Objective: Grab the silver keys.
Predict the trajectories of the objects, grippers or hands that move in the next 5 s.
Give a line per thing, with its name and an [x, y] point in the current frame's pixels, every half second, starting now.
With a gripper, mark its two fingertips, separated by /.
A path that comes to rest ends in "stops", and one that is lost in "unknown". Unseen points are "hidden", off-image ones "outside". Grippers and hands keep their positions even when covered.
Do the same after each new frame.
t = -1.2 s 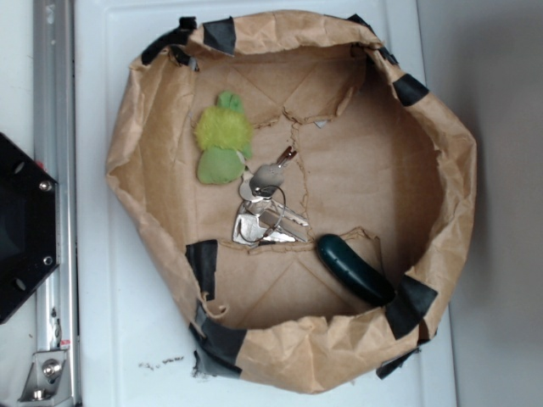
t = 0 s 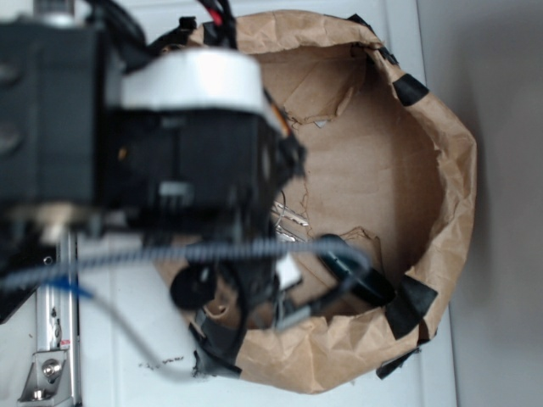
robot's right gripper: [210, 162]/[265, 257] [226, 128]/[278, 206] [226, 127]/[277, 206] [235, 128]/[283, 205] [237, 156]/[289, 222] [246, 180]/[300, 237] [250, 175]/[303, 228] [239, 179]/[287, 232] [246, 199]/[269, 225] [252, 206]/[266, 223] [246, 187]/[260, 206]

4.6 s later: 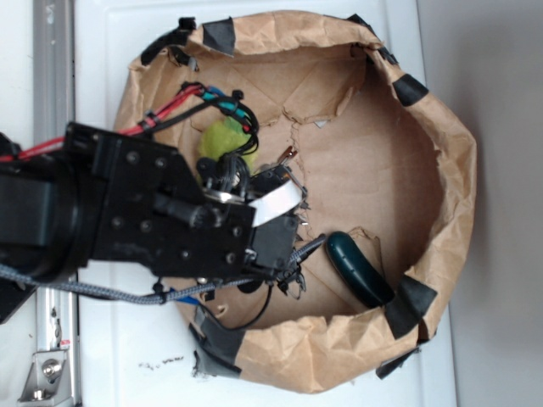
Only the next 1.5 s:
silver keys: [268, 204] [264, 197] hidden [282, 156]
robot's right gripper: [251, 205]/[266, 222] [247, 175]/[262, 195] [282, 115]/[300, 137] [281, 136]/[297, 158]

